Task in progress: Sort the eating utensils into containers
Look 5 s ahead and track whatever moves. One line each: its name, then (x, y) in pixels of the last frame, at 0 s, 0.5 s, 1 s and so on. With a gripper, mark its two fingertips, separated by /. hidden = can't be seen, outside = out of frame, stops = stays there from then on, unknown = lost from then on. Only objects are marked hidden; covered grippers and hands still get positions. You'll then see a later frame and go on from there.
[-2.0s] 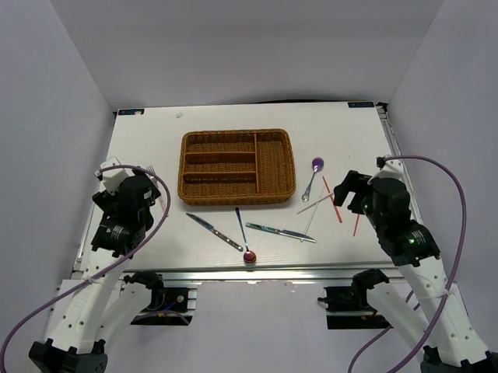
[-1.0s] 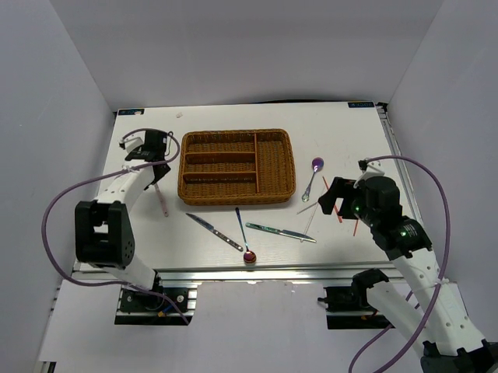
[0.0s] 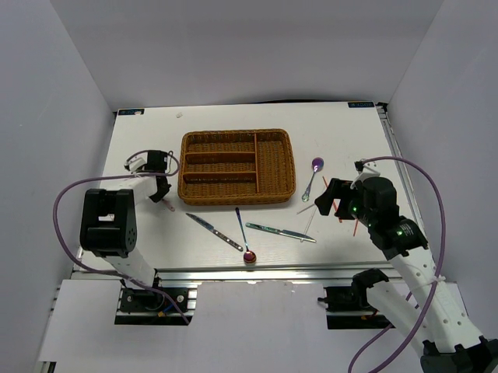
pink-handled fork: (157, 191) (168, 173) (204, 165) (215, 175) (220, 183) stops
green-handled fork: hidden (121, 231) (121, 231) (121, 231) (121, 231) (121, 231) (121, 231) (121, 231) (127, 220) (128, 215) (143, 196)
robot's left gripper: (156, 197)/(158, 195) (154, 171)/(156, 168) (211, 169)/(212, 166) (218, 183)/(219, 180) (222, 189)/(222, 173) (187, 176)/(198, 152) (110, 230)/(126, 208) (119, 243)/(133, 225) (124, 229)/(131, 220) (130, 219)/(131, 218) (142, 195)/(143, 193)
robot's right gripper: (316, 200)/(339, 201) (316, 200)/(339, 202) (319, 195)/(343, 197) (320, 194)/(343, 196) (319, 194)/(343, 196) (319, 196)/(342, 197) (310, 200)/(331, 198) (305, 202)/(325, 199) (305, 202)/(324, 199) (308, 200)/(328, 198) (311, 196)/(333, 195)

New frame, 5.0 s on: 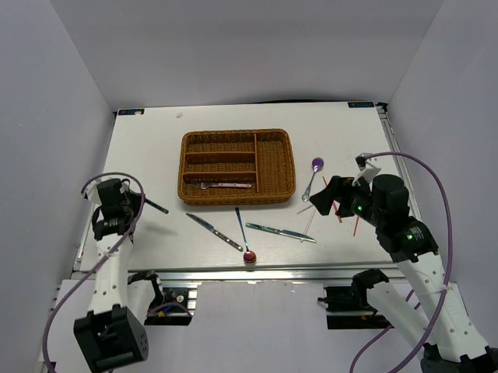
green-handled fork: (140, 197) (196, 174) (211, 175) (221, 179) (223, 190) stops
robot's left gripper: (141, 197)/(142, 195) (198, 175)/(199, 173) (213, 175)/(213, 173) (221, 182)/(221, 181) (223, 185)/(223, 172) (206, 135)/(220, 113) (142, 199)/(168, 185) (127, 204)/(151, 188) (118, 205)/(141, 186) (116, 202)/(139, 183) (102, 207)/(122, 185)
robot's right gripper: (311, 197)/(333, 195) (313, 192)/(336, 194) (315, 194)/(338, 196) (314, 196)/(336, 197) (313, 200)/(336, 200) (290, 210)/(310, 207) (250, 241)/(269, 227) (214, 246)/(230, 229) (217, 247)/(229, 230) (222, 239)/(224, 236) (220, 242)/(220, 241)

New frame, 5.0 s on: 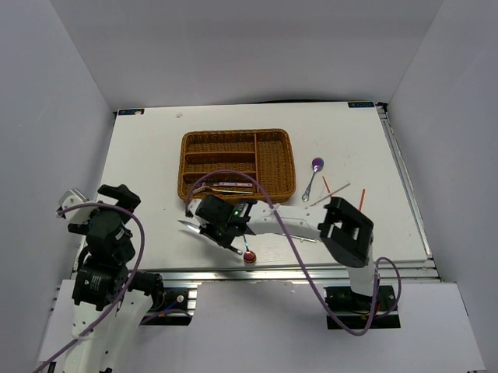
dark-handled knife: (210, 236) (202, 189) (228, 163) (224, 164) (222, 166) stops
robot's left gripper: (102, 207)/(122, 185) (96, 212)/(114, 189) (97, 211)/(116, 188) (100, 209)/(119, 187) (100, 209)/(120, 188) (102, 207)/(122, 185) (122, 201)/(147, 185) (117, 200)/(141, 182) stops
robot's right gripper: (220, 241)/(220, 240) (217, 193)/(218, 192) (243, 167)/(243, 166) (234, 159)/(234, 158) (230, 169)/(233, 148) (239, 162)/(253, 141) (267, 203)/(283, 184) (269, 222)/(281, 203) (269, 221)/(281, 203) (265, 226)/(272, 211) (262, 232)/(266, 222)

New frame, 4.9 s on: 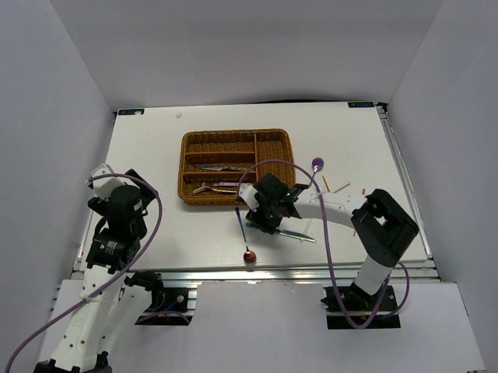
green-handled knife: (281, 232) (283, 236) (279, 229) hidden (226, 163) (226, 163) (224, 168) stops
robot's right gripper: (262, 230)/(267, 219) (262, 229)/(263, 228) (261, 224)/(262, 223) (214, 169)/(214, 167) (203, 151)/(204, 149) (205, 154)/(205, 152) (200, 158)/(201, 153) (199, 151)/(212, 129) (241, 188)/(263, 178) (239, 221)/(253, 216) (241, 238)/(245, 236)

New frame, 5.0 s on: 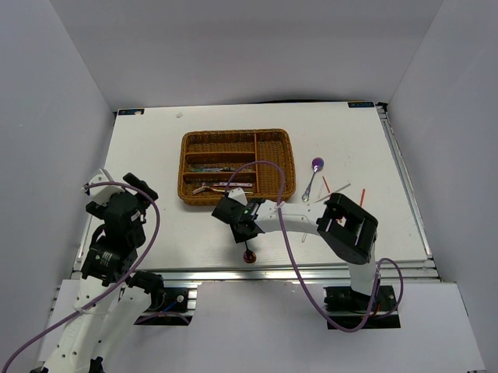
iridescent spoon with red bowl: (244, 236) (242, 237) (239, 237) (238, 239) hidden hidden (214, 142) (219, 144) stops
robot's right gripper: (241, 237)/(246, 236) (240, 241)/(244, 240) (240, 247)/(241, 246) (243, 246)/(243, 246) (241, 244)/(241, 244) (230, 189)/(230, 189) (232, 138)/(232, 138) (228, 129)/(228, 129) (229, 141)/(230, 134) (254, 96)/(279, 89) (309, 142)/(326, 148)

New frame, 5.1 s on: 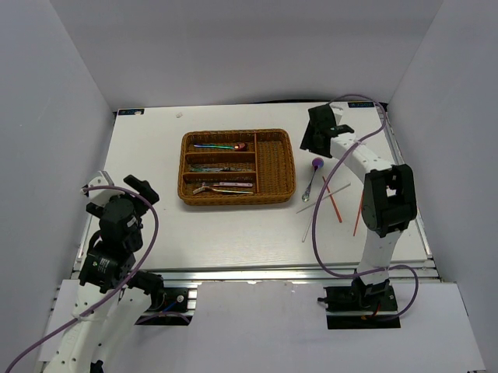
ornate spoon with purple bowl: (312, 179) (312, 179) (311, 178) (311, 172) (280, 121) (244, 131) (220, 136) (217, 147) stops
robot's right gripper: (308, 147)/(324, 152) (310, 166)/(320, 170) (310, 172)/(316, 174) (313, 171)/(313, 171) (283, 115)/(283, 115) (230, 128)/(230, 128) (216, 129)/(216, 129) (216, 144)/(218, 134) (242, 113)/(266, 105) (291, 194)/(315, 194) (305, 200)/(330, 202)

